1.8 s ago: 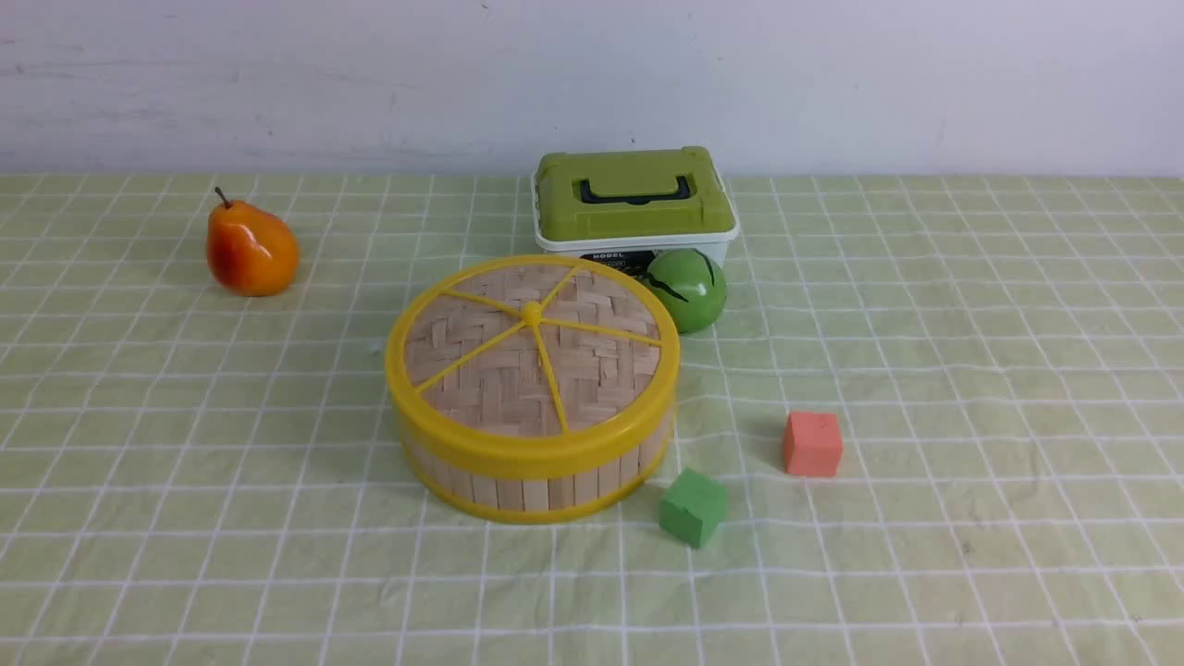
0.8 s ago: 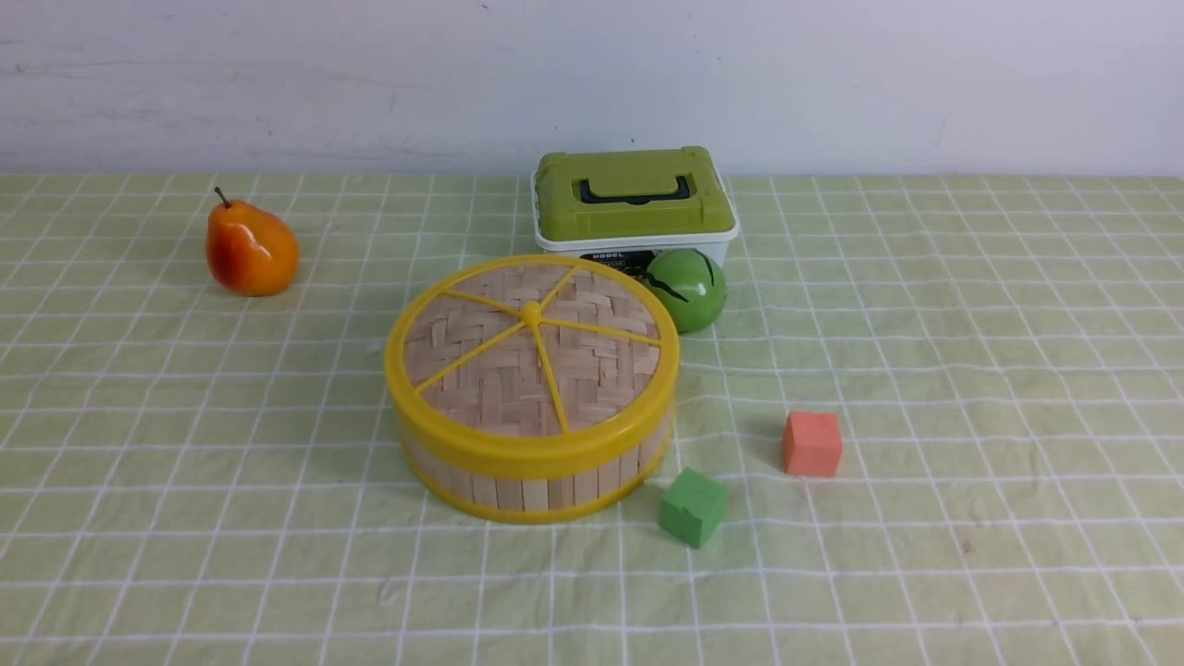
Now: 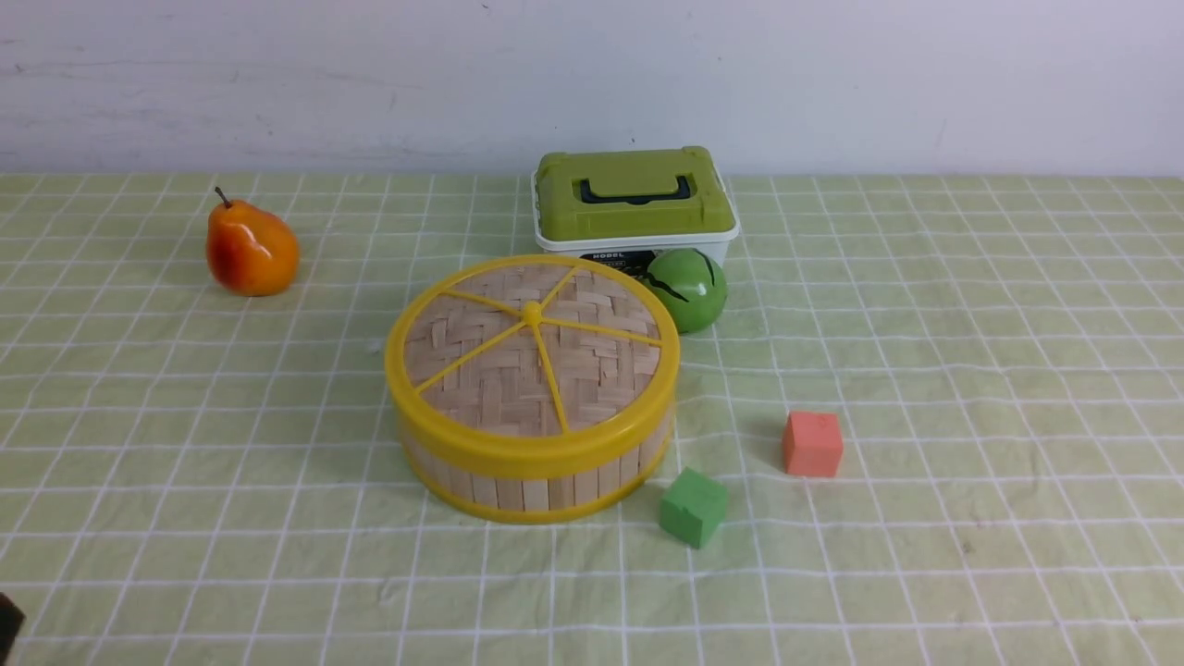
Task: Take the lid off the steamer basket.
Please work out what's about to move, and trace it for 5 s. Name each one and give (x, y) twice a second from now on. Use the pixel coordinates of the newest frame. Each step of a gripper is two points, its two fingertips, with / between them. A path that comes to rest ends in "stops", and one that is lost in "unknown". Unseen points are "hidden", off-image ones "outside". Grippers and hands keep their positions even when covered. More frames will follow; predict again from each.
woven steamer lid with yellow rim: (533, 359) (533, 359) (533, 359) (533, 359) (533, 359) (533, 359) (533, 359) (532, 340) (341, 329) (211, 372) (233, 442)
robot's left gripper: (4, 619)/(12, 619) outside outside (274, 112)/(274, 112) (511, 233)/(511, 233) (550, 260)/(580, 266) (533, 292)/(570, 300) (540, 291)/(555, 295) (369, 54)/(390, 59) (201, 367)/(218, 364) (223, 388)/(251, 380)

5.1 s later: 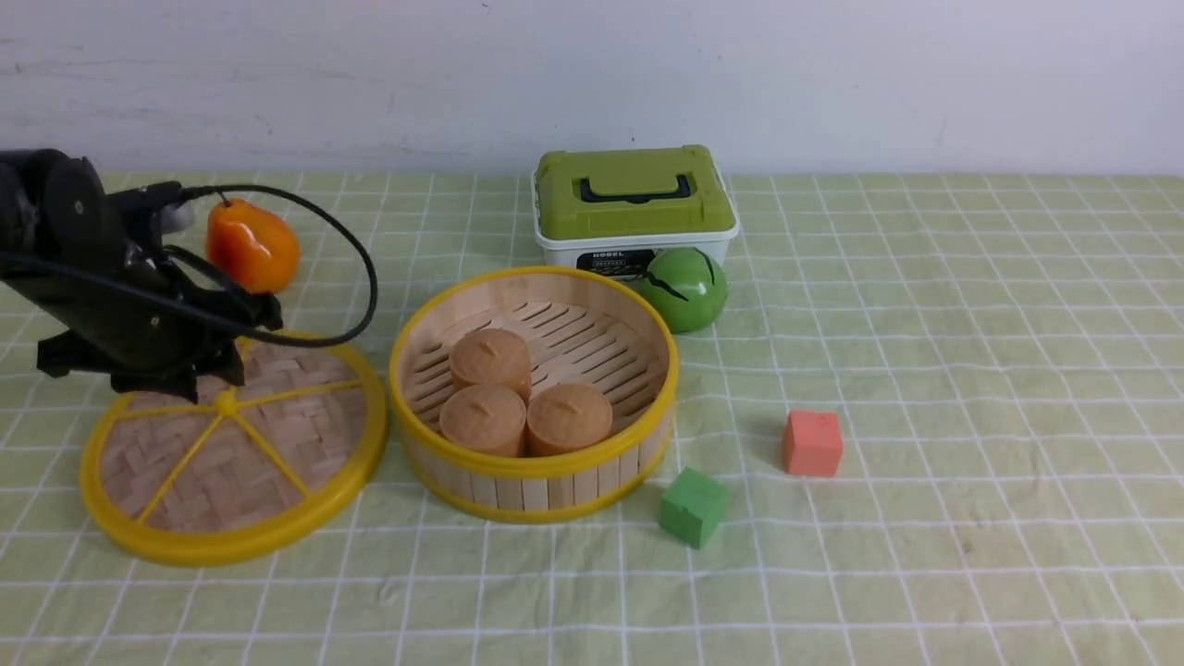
robot's left gripper: (208, 373)/(249, 361) outside outside (32, 632)/(32, 632) outside outside outside stops

